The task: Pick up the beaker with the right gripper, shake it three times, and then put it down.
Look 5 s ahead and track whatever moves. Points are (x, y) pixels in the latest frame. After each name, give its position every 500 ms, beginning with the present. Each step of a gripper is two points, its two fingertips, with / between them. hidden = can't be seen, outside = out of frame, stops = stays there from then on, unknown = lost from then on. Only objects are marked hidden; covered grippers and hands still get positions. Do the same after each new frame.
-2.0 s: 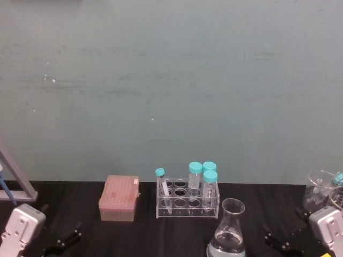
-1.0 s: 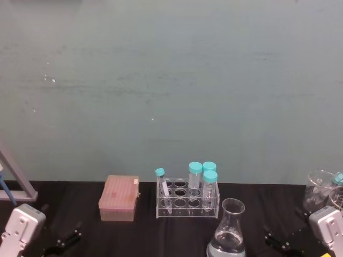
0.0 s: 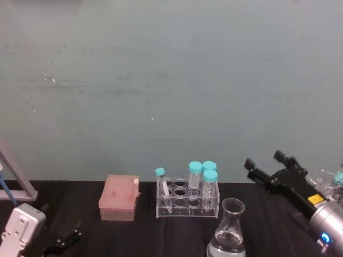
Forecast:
robot's right gripper: (249, 163)/(277, 155) (236, 192)/(262, 181) (233, 213)/(258, 200) (228, 224)/(253, 209) (221, 227)/(245, 212) (214, 224)/(239, 209) (212, 221)/(238, 207) (214, 221)/(239, 208) (213, 219)/(238, 207) (211, 219)/(236, 206) (212, 218)/(235, 207)

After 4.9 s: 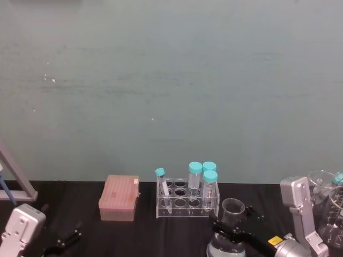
glass conical flask with clear liquid: (228, 235) (228, 235) (228, 235) (232, 225) (233, 220) (232, 216) (235, 216) (258, 208) (280, 190) (280, 191) (266, 207)
robot's right gripper: (211, 218)/(236, 206) (216, 215)/(230, 208) (217, 215)/(229, 209) (221, 208)/(232, 202) (226, 191)/(238, 185) (233, 186)/(241, 190) (243, 181)/(247, 190) (247, 185)/(260, 179) (258, 182)/(269, 170) (258, 183)/(268, 171) (245, 191)/(258, 183)

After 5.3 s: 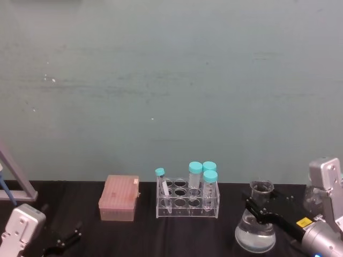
glass conical flask with clear liquid: (257, 219) (255, 221) (251, 223) (239, 224) (235, 220) (262, 213) (284, 203) (276, 206) (258, 220) (253, 222) (251, 223)
robot's right gripper: (245, 195)/(257, 189) (244, 197)/(256, 191) (244, 197)/(256, 191) (240, 194)/(248, 199) (245, 182)/(248, 191) (250, 190)/(261, 188) (263, 192)/(273, 180) (257, 195)/(267, 182) (240, 200)/(251, 192) stops

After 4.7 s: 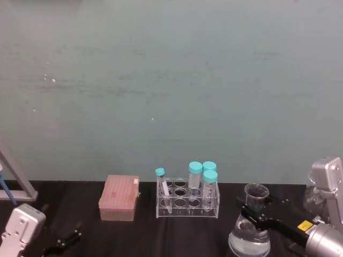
glass conical flask with clear liquid: (251, 223) (251, 223) (250, 223) (241, 225) (229, 226) (248, 222) (267, 218) (281, 208) (279, 208) (262, 218) (260, 220)
robot's right gripper: (239, 201)/(250, 194) (239, 201)/(250, 194) (239, 201)/(250, 194) (236, 197)/(246, 193) (230, 195)/(234, 202) (232, 196)/(238, 201) (247, 203)/(258, 191) (255, 204)/(263, 190) (256, 198)/(267, 185) (250, 194)/(262, 187) (248, 197)/(260, 190)

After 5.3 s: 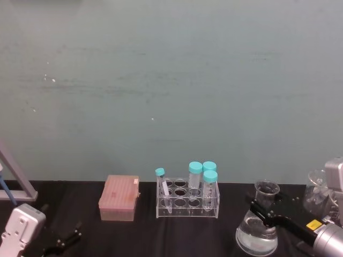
glass conical flask with clear liquid: (259, 221) (260, 219) (262, 216) (246, 221) (236, 228) (234, 230) stops
robot's right gripper: (248, 197)/(260, 190) (248, 196)/(260, 190) (252, 193)/(264, 186) (236, 196)/(248, 190) (224, 206)/(235, 199) (224, 210)/(235, 203) stops

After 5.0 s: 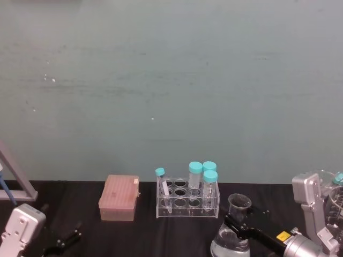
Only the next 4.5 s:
robot's right gripper: (222, 210)/(233, 204) (220, 210)/(231, 204) (220, 211)/(231, 204) (219, 211)/(230, 205) (219, 212)/(230, 206) (216, 213)/(232, 204) (213, 216)/(236, 202) (218, 212)/(241, 198) (254, 175)/(284, 166) (272, 200)/(303, 194)

